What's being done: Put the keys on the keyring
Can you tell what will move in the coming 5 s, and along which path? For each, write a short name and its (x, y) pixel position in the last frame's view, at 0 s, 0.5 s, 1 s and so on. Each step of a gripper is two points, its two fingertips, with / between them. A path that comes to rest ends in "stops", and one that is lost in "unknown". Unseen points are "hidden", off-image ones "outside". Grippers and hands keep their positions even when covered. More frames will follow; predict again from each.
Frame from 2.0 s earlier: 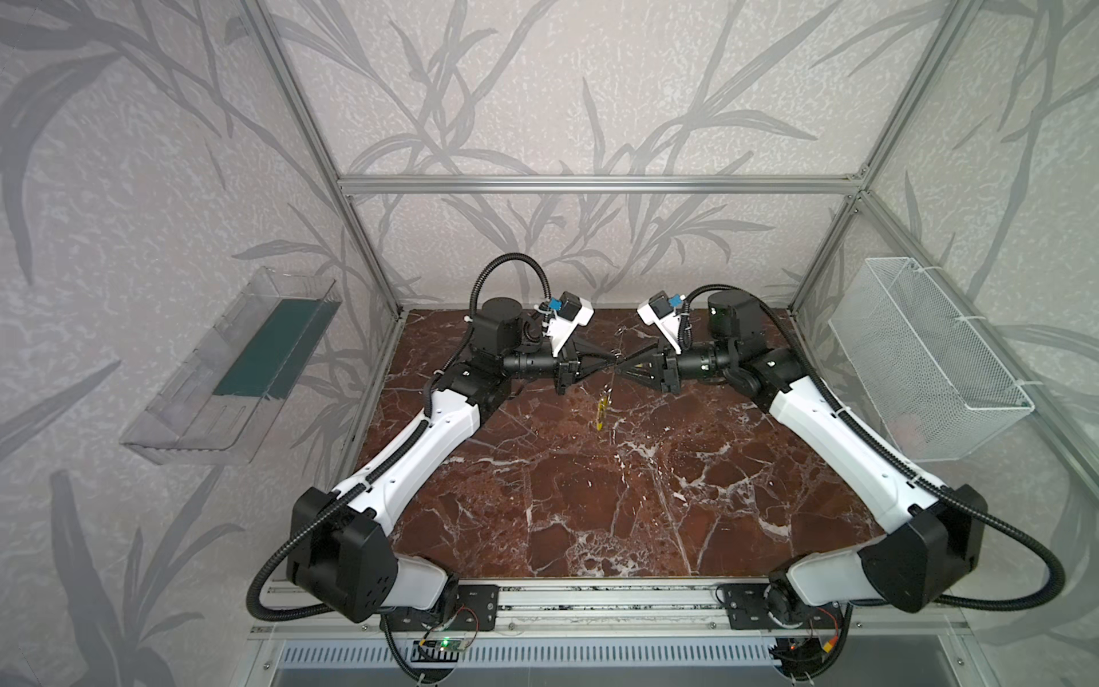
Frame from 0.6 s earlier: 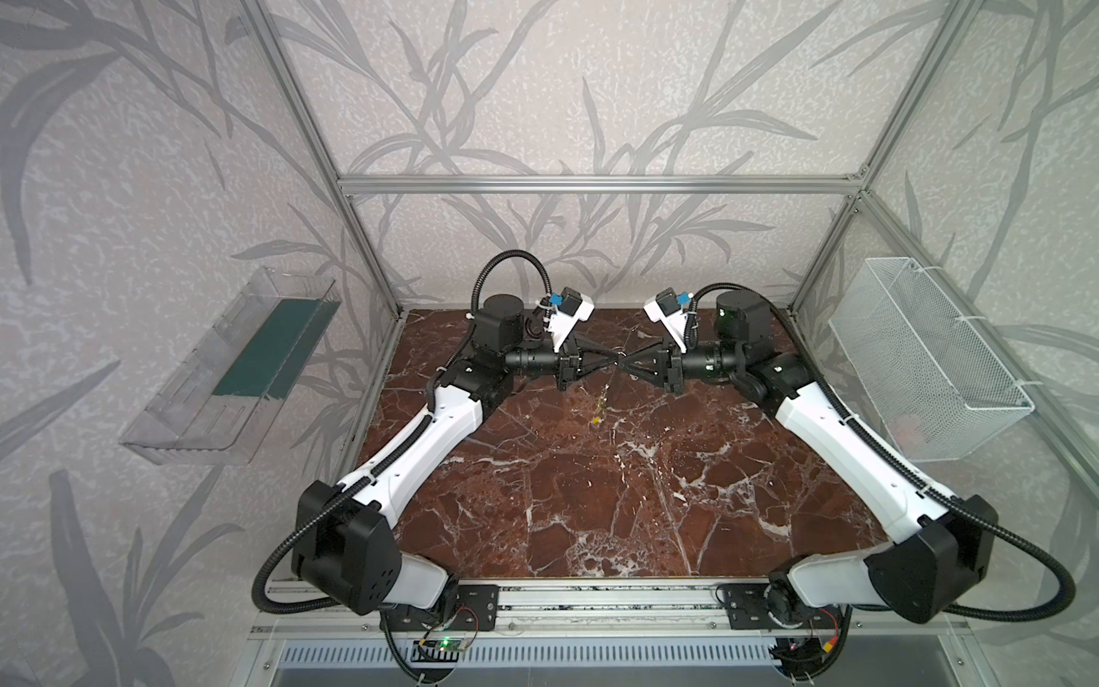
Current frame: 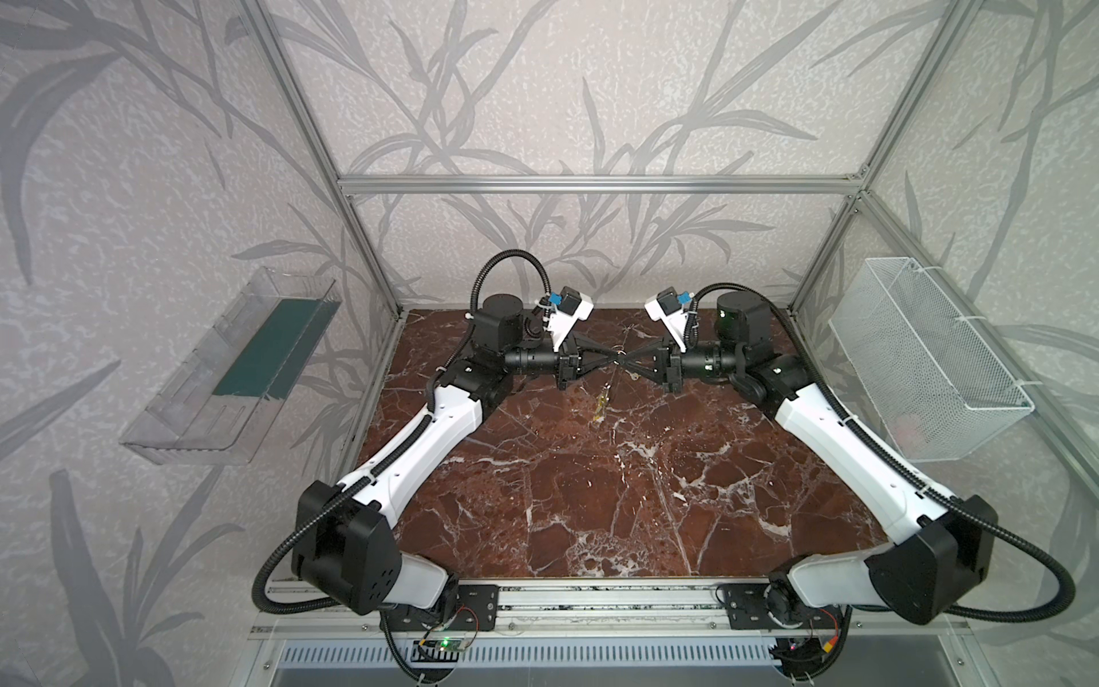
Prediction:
metal keyring holder: (615, 369) (618, 362) (622, 352) (629, 349) (629, 347) (641, 347) (656, 350) (670, 356) (682, 363) (695, 369) (700, 371)
key with yellow tag: (601, 405) (606, 404) (611, 402) (611, 386) (611, 381) (621, 379) (635, 377) (648, 386) (661, 392) (674, 398) (679, 400)
robot's left gripper: (614, 354)/(614, 354) (588, 321)/(595, 330) (584, 320)/(593, 329) (607, 332)/(616, 340) (610, 331)/(621, 339) (563, 325)/(599, 332) (548, 333)/(584, 336) (587, 369)/(610, 372) (624, 368)/(638, 370) (632, 372)/(641, 373) (637, 374)/(637, 374)
robot's right gripper: (618, 362)/(618, 362) (621, 360)/(621, 360) (628, 352)/(628, 352) (632, 350)/(632, 350) (633, 348)/(633, 348) (655, 342)/(655, 342) (660, 343)/(660, 343) (689, 355)/(689, 355) (710, 361)/(710, 361) stops

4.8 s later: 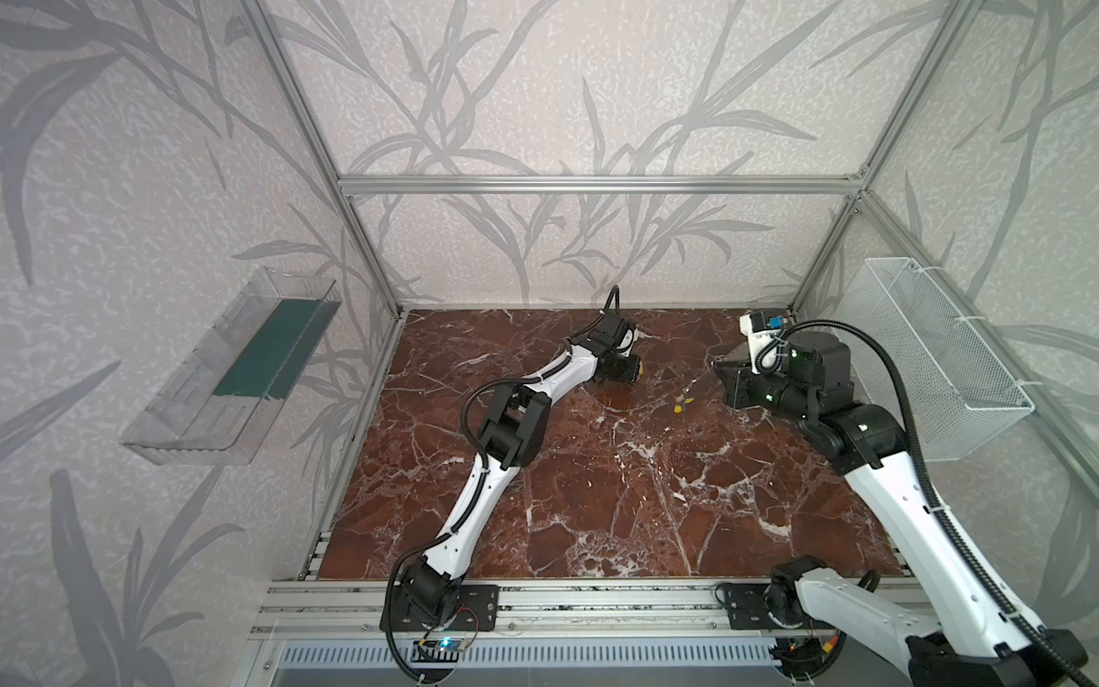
metal keyring holder: (702, 373) (696, 369) (678, 362) (639, 373) stops
key with yellow tag: (682, 402) (674, 396) (659, 392) (620, 404) (623, 402) (628, 406) (632, 404) (629, 405) (625, 405) stops
key with yellow tag: hidden hidden (606, 385) (549, 459) hidden (543, 477) (546, 474) hidden hidden hidden (556, 488)
robot's left gripper: (636, 374)/(638, 374) (630, 378)/(631, 378) (601, 378)/(601, 378) (549, 448)/(549, 448) (540, 488)/(540, 488) (553, 473)/(553, 473) (549, 462)/(562, 465) (546, 476)/(558, 478) (552, 474)/(556, 475) (552, 467)/(552, 467) (550, 482)/(550, 482)
robot's right gripper: (715, 366)/(715, 366) (712, 365)/(712, 365) (686, 357)/(686, 357) (649, 364)/(649, 364) stops

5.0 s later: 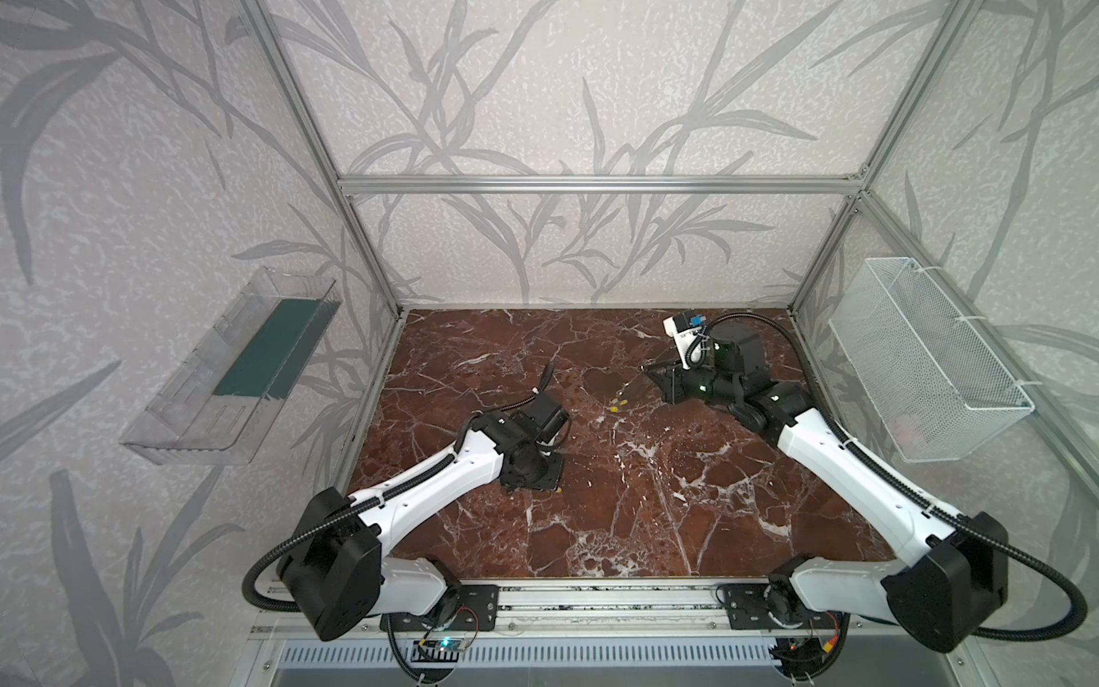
key with yellow tag: (556, 488) (551, 514) (557, 506) (564, 499) (565, 498) (565, 498) hidden hidden (570, 498) hidden (570, 414)
robot's left gripper: (550, 482)/(550, 482) (550, 510)/(550, 510) (560, 496)/(560, 496) (563, 485)/(566, 486) (556, 474)/(567, 476) (555, 485)/(566, 488) (559, 489)/(566, 491) (560, 488)/(564, 490) (563, 486)/(563, 487) (565, 448)/(565, 448) (568, 407)/(568, 407)

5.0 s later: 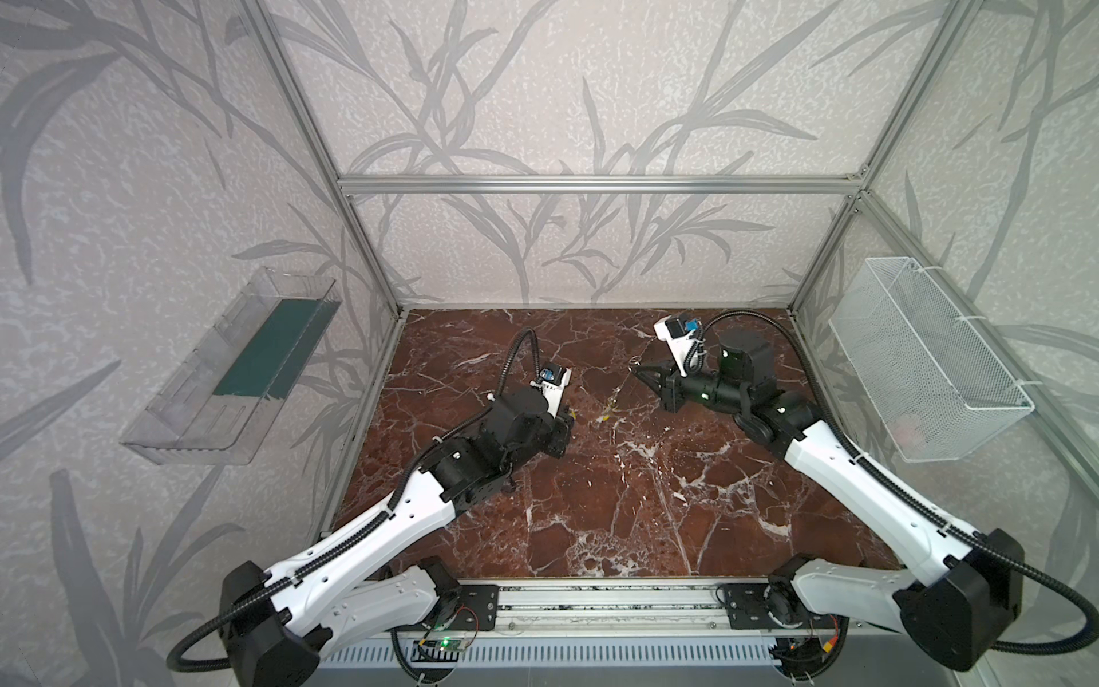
metal keyring holder: (623, 381) (611, 405) (608, 410) (609, 410) (608, 413) (614, 415) (627, 412) (639, 409) stops
key with yellow tag: (606, 410) (598, 431) (598, 438) (602, 441) (601, 446) (607, 448) (616, 438) stops
key with yellow tag: (570, 414) (584, 412) (594, 417) (594, 416) (596, 418) (590, 421) hidden hidden hidden hidden hidden
robot's left gripper: (568, 407)/(568, 407) (584, 401)/(585, 401) (593, 408)/(593, 408) (595, 404)/(595, 405) (595, 412)/(596, 412) (592, 411)/(592, 412) (569, 419)/(569, 419) (577, 398)/(578, 398) (572, 429)/(573, 429) (570, 439)/(570, 439) (577, 425)/(577, 425)
robot's right gripper: (632, 371)/(632, 371) (619, 394)/(619, 394) (614, 401)/(614, 401) (612, 404)/(612, 404) (609, 408)/(609, 408) (610, 408)/(610, 408) (636, 398)/(636, 398) (647, 398)/(647, 398) stops

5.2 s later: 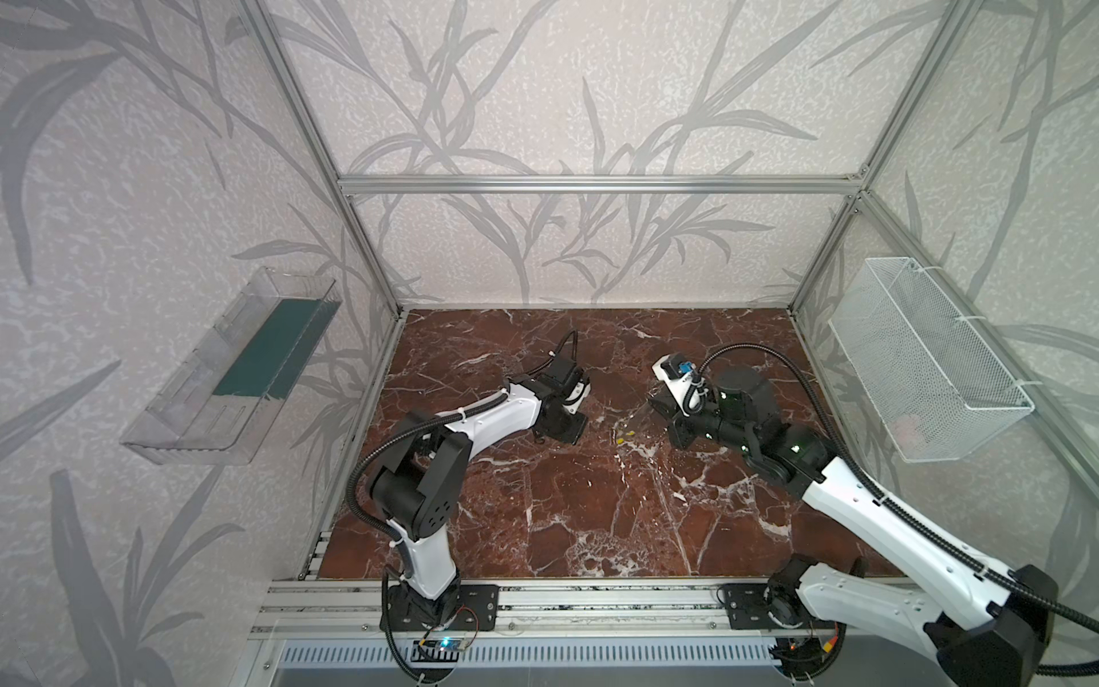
robot's left gripper: (574, 434)/(574, 434) (571, 445)/(571, 445) (567, 462)/(567, 462) (562, 472)/(562, 473) (552, 456)/(567, 461) (541, 434)/(559, 437) (553, 460)/(565, 462) (558, 466)/(565, 468) (560, 470)/(565, 471) (564, 469)/(564, 469) (567, 439)/(567, 439)

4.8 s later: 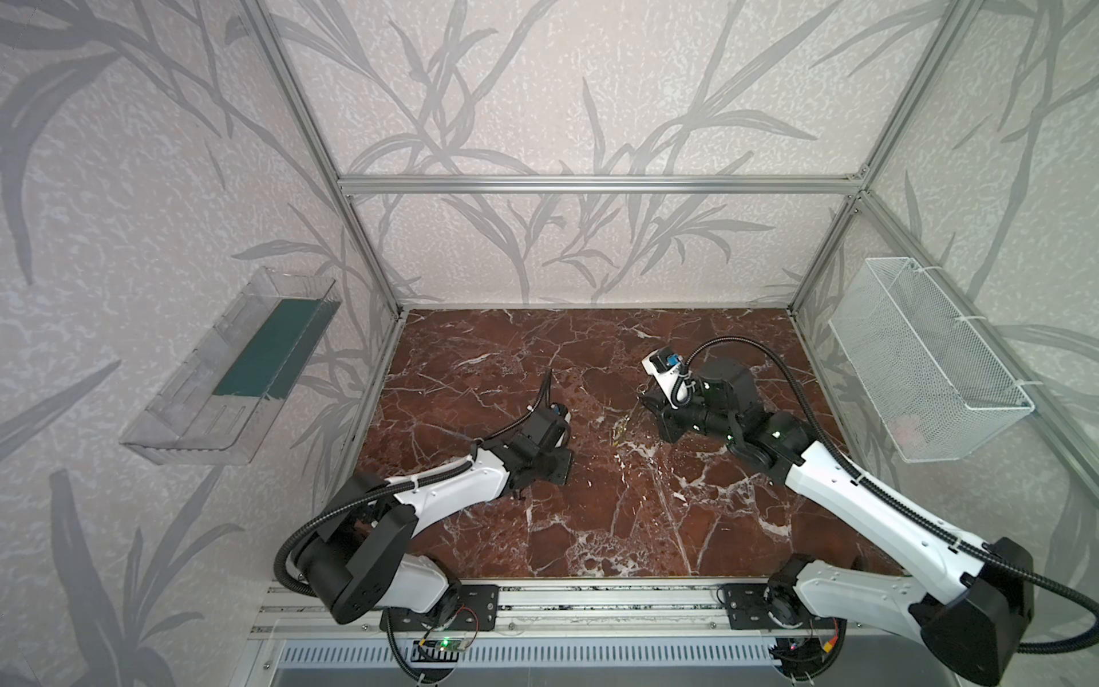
metal keyring holder: (634, 407) (627, 409) (620, 416) (616, 425) stops
key with yellow tag: (616, 433) (611, 433) (603, 442) (602, 455) (604, 453) (607, 451) (606, 450) (604, 449) stops
robot's left gripper: (564, 460)/(564, 460) (571, 414)/(571, 414) (587, 415)/(588, 415) (585, 406)/(585, 406) (593, 401)/(593, 401) (598, 405)/(598, 405) (606, 406)/(606, 407) stops
robot's right gripper: (641, 398)/(641, 398) (635, 399)/(635, 399) (628, 408)/(628, 408) (625, 416)/(625, 416) (618, 412)/(618, 412) stops

